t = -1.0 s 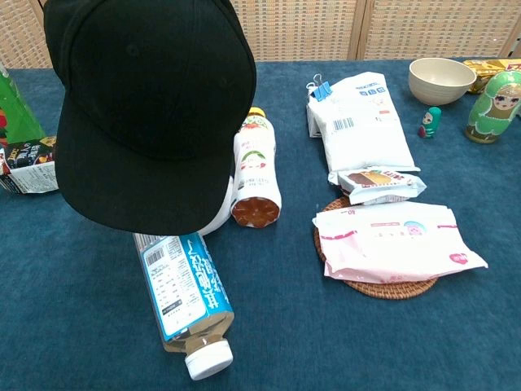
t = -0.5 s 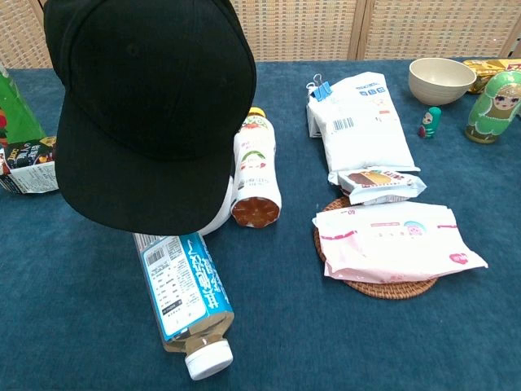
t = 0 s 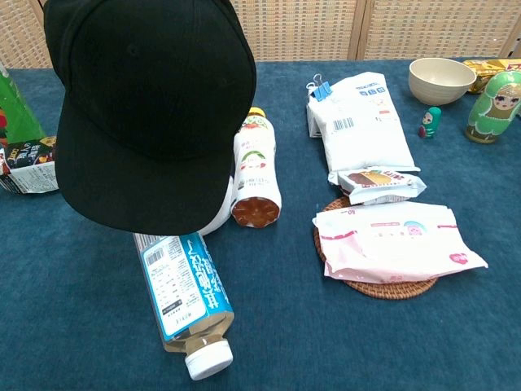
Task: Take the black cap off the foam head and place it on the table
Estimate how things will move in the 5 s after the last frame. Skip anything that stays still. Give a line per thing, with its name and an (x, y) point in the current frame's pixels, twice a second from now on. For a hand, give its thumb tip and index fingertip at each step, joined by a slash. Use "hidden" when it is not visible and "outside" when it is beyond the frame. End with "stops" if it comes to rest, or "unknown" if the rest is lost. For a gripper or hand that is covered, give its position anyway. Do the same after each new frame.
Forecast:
black baseball cap: (151, 106) (151, 106) (151, 106) (153, 104) (156, 101) (155, 100) (158, 69) (191, 12) (183, 0) (88, 0) hidden
left robot hand: outside outside (64, 212)/(166, 165) (125, 218)/(215, 207) (151, 217)/(224, 215) (157, 218)/(191, 221) (157, 166)/(179, 167) outside outside outside outside

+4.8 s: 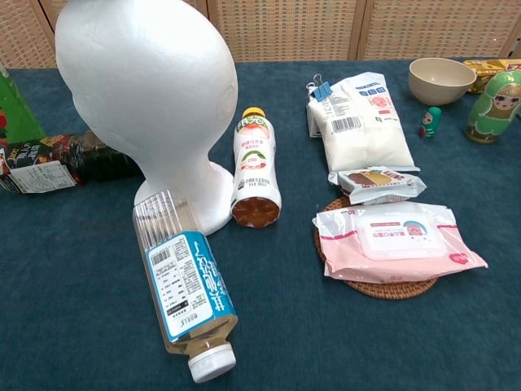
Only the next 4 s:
black baseball cap: hidden hidden hidden hidden (8, 4) (31, 34) (40, 46) (47, 55) (45, 55)

